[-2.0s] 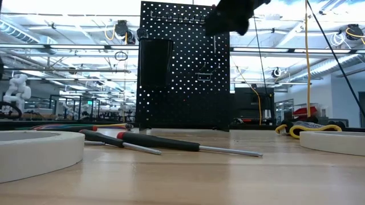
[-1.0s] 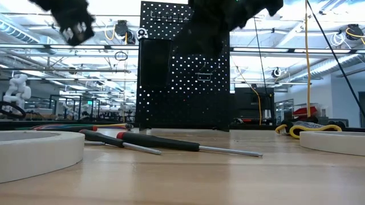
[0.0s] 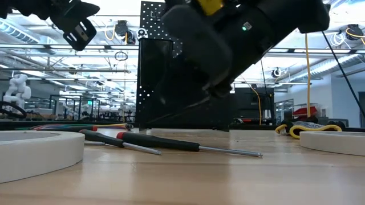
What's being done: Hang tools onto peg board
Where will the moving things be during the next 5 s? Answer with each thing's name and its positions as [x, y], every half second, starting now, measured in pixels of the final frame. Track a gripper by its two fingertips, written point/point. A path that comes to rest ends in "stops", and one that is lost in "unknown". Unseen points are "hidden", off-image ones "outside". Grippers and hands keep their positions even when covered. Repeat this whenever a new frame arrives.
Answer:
black screwdriver with red cap: [181, 145] [181, 145] [182, 140] [180, 119] [183, 27] [182, 5] [175, 12] [175, 12] stops
robot's left gripper: [98, 9]/outside [99, 9]/outside [105, 2]/outside [113, 3]/outside [129, 5]/outside [138, 7]/outside [152, 15]/outside [156, 20]/outside [157, 19]/outside [157, 19]/outside [158, 13]/[159, 4]
robot's right gripper: [144, 115]/[154, 115] [159, 143]/[170, 140] [179, 164]/[181, 163] [168, 119]/[170, 120] [170, 21]/[171, 22] [172, 3]/[173, 4] [168, 11]/[169, 12] [167, 11]/[168, 12] [167, 13]/[168, 14] stops

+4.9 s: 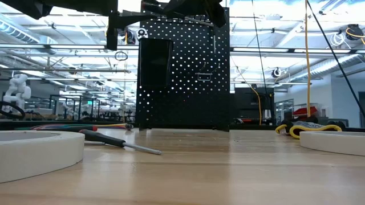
black screwdriver with red cap: [175, 14] [173, 15] [173, 18] [180, 8] [193, 2] [204, 4] [204, 10] [201, 12] [200, 13] [198, 19] [198, 22]
robot's left gripper: [157, 15]/[159, 3] [159, 7]/[159, 3] [159, 9]/[159, 5] outside outside outside outside [198, 1]/outside [197, 2]/[198, 1] [195, 6]/[196, 4] [193, 8]/[196, 5]
robot's right gripper: [168, 14]/[169, 15] [167, 14]/[168, 15] [167, 5]/[176, 16] [222, 6]/[228, 13] [235, 39]/[240, 47] [236, 42]/[240, 51] [240, 49]/[244, 56] [239, 51]/[243, 58] [239, 51]/[243, 58] [237, 48]/[241, 56] [237, 48]/[241, 56]

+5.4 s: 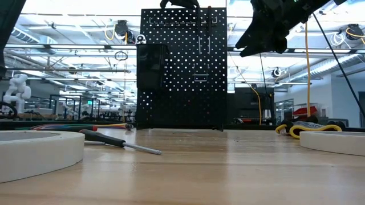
black screwdriver with red cap: [62, 130] [62, 130] [62, 130] [62, 130] [62, 130] [62, 130] [62, 127] [58, 113] [94, 57] hidden hidden
robot's left gripper: [192, 7]/[195, 4] outside [103, 1]/outside [84, 93]/[85, 92] [83, 115]/[84, 115] [88, 132]/[89, 132] [86, 138]/[86, 138] [91, 114]/[91, 114] [121, 47]/[122, 45] outside outside
robot's right gripper: [237, 48]/[241, 56] [224, 24]/[228, 35] [193, 11]/[195, 28] [161, 6]/[166, 25] [162, 6]/[168, 25] [168, 18]/[174, 36] [171, 23]/[176, 40] [174, 28]/[178, 44] [173, 32]/[178, 47] [189, 34]/[194, 46] [227, 40]/[230, 48]

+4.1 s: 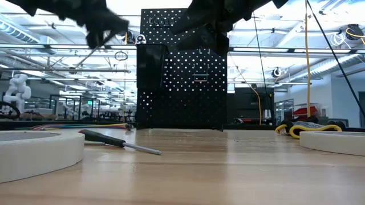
black screwdriver with red cap: [103, 43] hidden hidden hidden hidden [185, 2] [185, 4] [186, 7] [188, 13] [188, 18] [188, 27]
robot's left gripper: [127, 28]/[127, 25] outside outside outside outside outside outside outside outside outside outside
robot's right gripper: [173, 33]/[178, 48] [194, 35]/[200, 45] [232, 38]/[234, 45] [242, 39]/[242, 48] [235, 39]/[238, 47] stops

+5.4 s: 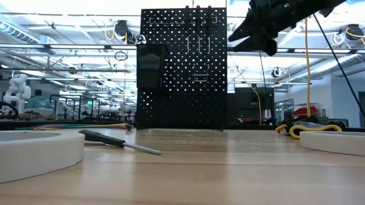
black screwdriver with red cap: [117, 142] [117, 142] [117, 142] [117, 142] [117, 142] [130, 115] [150, 60] [187, 36] [206, 31] [212, 39] [212, 45]
robot's left gripper: outside outside [115, 67]/[102, 62] [105, 116]/[87, 116] [104, 140]/[88, 142] [98, 137]/[94, 138] [133, 69]/[130, 69] [174, 44]/[172, 46] [190, 42]/[189, 44] [190, 45]/[189, 47] [190, 42]/[188, 49]
robot's right gripper: [229, 41]/[233, 51] [206, 38]/[210, 49] [203, 42]/[206, 54] [208, 49]/[211, 61] [209, 52]/[212, 63] [210, 53]/[212, 63] [209, 38]/[210, 55] [208, 33]/[212, 53] [197, 25]/[200, 47] [196, 42]/[197, 51] [198, 44]/[199, 47]

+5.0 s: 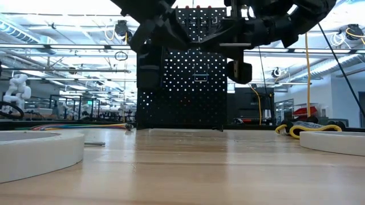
black screwdriver with red cap: [212, 45] [212, 36] [212, 13] [214, 1] [212, 2] [209, 2] [209, 4] [209, 6] [206, 7] [196, 7] [179, 4]
robot's left gripper: [190, 42]/[188, 49] [176, 25]/[177, 15] [183, 5]/outside outside outside outside outside outside outside outside outside
robot's right gripper: [198, 44]/[199, 47] [205, 39]/[205, 41] [197, 1]/[197, 3] outside outside outside outside outside outside outside/[197, 10] outside/[218, 3]

